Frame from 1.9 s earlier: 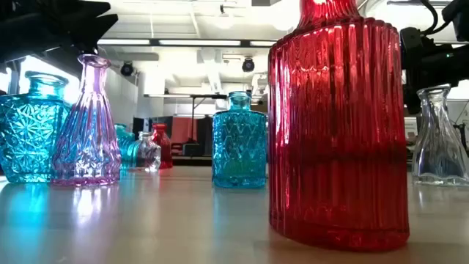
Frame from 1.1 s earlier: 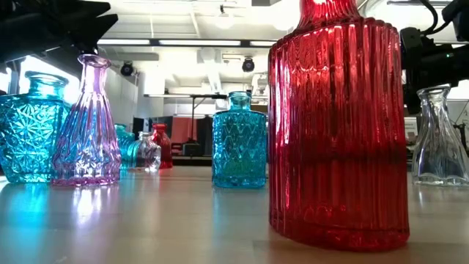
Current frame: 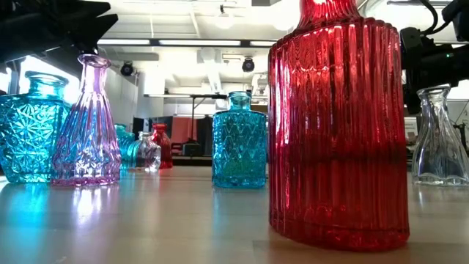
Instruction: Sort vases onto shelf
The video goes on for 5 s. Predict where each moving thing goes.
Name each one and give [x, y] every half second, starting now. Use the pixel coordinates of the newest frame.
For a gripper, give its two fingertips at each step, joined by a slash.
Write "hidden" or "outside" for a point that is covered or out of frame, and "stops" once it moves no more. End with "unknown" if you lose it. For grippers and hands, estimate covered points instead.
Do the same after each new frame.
robot's left gripper: [117, 15]/[111, 6] [117, 15]/[111, 6] [117, 15]/[111, 6] [117, 15]/[111, 6] [117, 15]/[111, 6] [117, 15]/[111, 6] [117, 15]/[111, 6] [118, 13]/[112, 3] [115, 3]/outside outside outside
robot's right gripper: [353, 90]/[360, 109] [353, 90]/[360, 109] [353, 90]/[360, 109] [353, 90]/[360, 109] [353, 90]/[359, 109] [354, 67]/[355, 94] [365, 5]/[362, 35] outside/[360, 25] [356, 18]/[370, 41] [372, 40]/[392, 60] [396, 52]/[424, 67]

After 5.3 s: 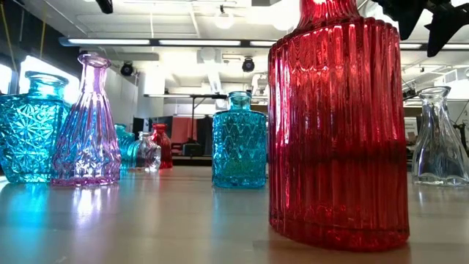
clear glass vase: [441, 136] [441, 136] [441, 136] [441, 136] [441, 136] [442, 136] [443, 136] [444, 136] [445, 136] [445, 135] [441, 126]
robot's right gripper: [400, 54]/[427, 68] [405, 57]/[432, 69] [421, 61]/[442, 71] [422, 65]/[439, 72] [441, 94]/[456, 98] [431, 100]/[451, 109] [426, 111]/[447, 117] [426, 113]/[442, 118] [433, 114]/[440, 116] [436, 114]/[437, 114] [443, 113]/[443, 113]

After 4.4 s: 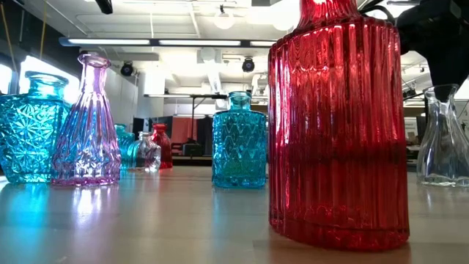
clear glass vase: [446, 136] [442, 128] [438, 120] [434, 111] [404, 70] [386, 50] [375, 46] [361, 43] [354, 43] hidden hidden
robot's right gripper: [436, 114]/[437, 114] [441, 113]/[441, 113] [432, 104]/[432, 104] [424, 90]/[424, 91] [397, 43]/[397, 43] [392, 26]/[392, 26] [388, 27]/[388, 27] [374, 28]/[374, 28] [373, 36]/[373, 36] [371, 53]/[371, 53] [363, 63]/[363, 63]

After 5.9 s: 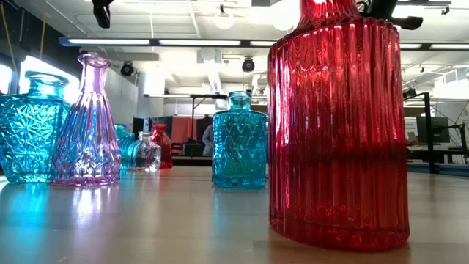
robot's right gripper: [365, 65]/[365, 65] [349, 76]/[349, 76] [357, 78]/[357, 78] [359, 78]/[359, 78] [356, 84]/[356, 84] [361, 84]/[361, 84] [362, 84]/[362, 84] [364, 84]/[369, 85] [364, 84]/[372, 84] [364, 83]/[373, 84] [361, 72]/[370, 73]

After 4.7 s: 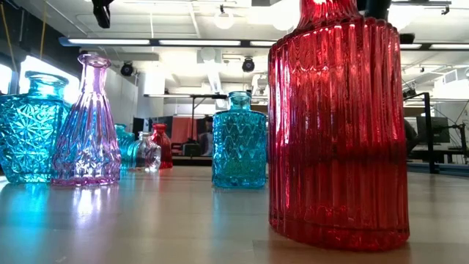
robot's right gripper: [364, 81]/[372, 82] [355, 68]/[363, 70] [327, 53]/[335, 57] [320, 38]/[327, 44] [320, 24]/[327, 32] [322, 17]/[328, 25] [321, 17]/[328, 25] [321, 12]/[327, 21] [321, 13]/[327, 21] [320, 14]/[326, 22] [329, 20]/[334, 27]

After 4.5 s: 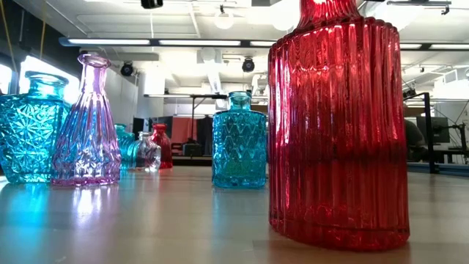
purple ribbed glass vase: [86, 122] [86, 122] [86, 122] [86, 122] [86, 122] [86, 122] [86, 122] [84, 122] [81, 121] [87, 115] [122, 90]
robot's left gripper: outside outside outside [123, 6]/outside [109, 29]/[116, 18] [103, 41]/[109, 31] [91, 59]/[97, 51] [84, 73]/[89, 66] [85, 76]/[88, 74] [93, 71]/[94, 70] [121, 45]/[122, 44]
robot's right gripper: [320, 14]/[326, 22] [329, 20]/[334, 27] [334, 23]/[339, 30] [334, 25]/[338, 30] stops

